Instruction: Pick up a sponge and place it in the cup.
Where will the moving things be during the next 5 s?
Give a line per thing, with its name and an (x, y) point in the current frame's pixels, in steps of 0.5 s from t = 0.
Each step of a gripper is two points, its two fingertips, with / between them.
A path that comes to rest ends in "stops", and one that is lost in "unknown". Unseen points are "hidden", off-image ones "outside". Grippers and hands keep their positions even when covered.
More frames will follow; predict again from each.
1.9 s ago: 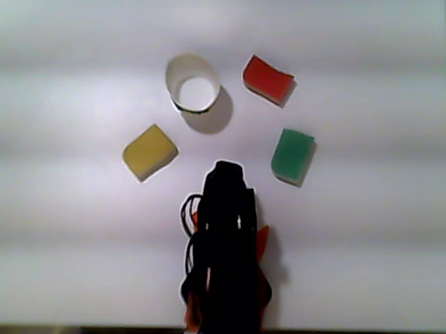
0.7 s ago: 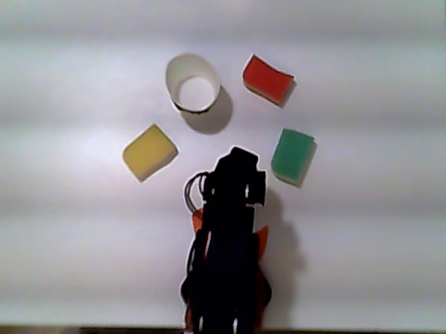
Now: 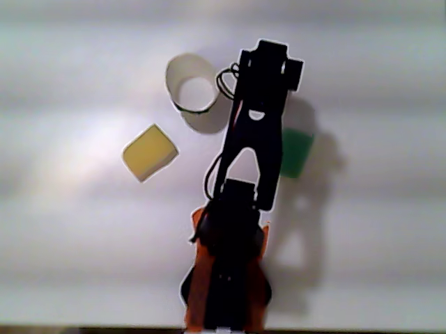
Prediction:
red sponge: hidden (268, 81) hidden (268, 81) (268, 81) hidden (263, 54) (210, 56) (188, 73) (186, 65) (189, 75)
black robot gripper: (266, 68)/(263, 77) (268, 52)/(263, 72) (272, 63)/(261, 97) (272, 46)/(261, 86) (271, 64)/(260, 95) (268, 74)/(261, 88) (267, 47)/(260, 62) (215, 49)/(208, 64) (194, 66)/(187, 81) (197, 50)/(187, 75) (205, 59)/(198, 88)

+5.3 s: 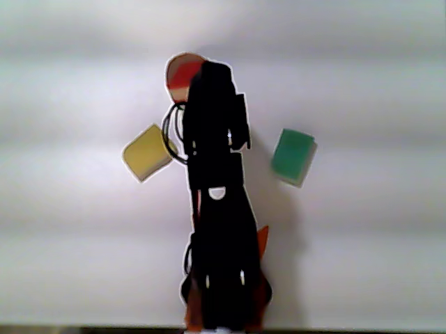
black robot gripper: (210, 64)/(204, 95) (221, 108)/(217, 138) (229, 148)/(228, 173) (231, 170)/(230, 177) (233, 174)/(232, 180) stops

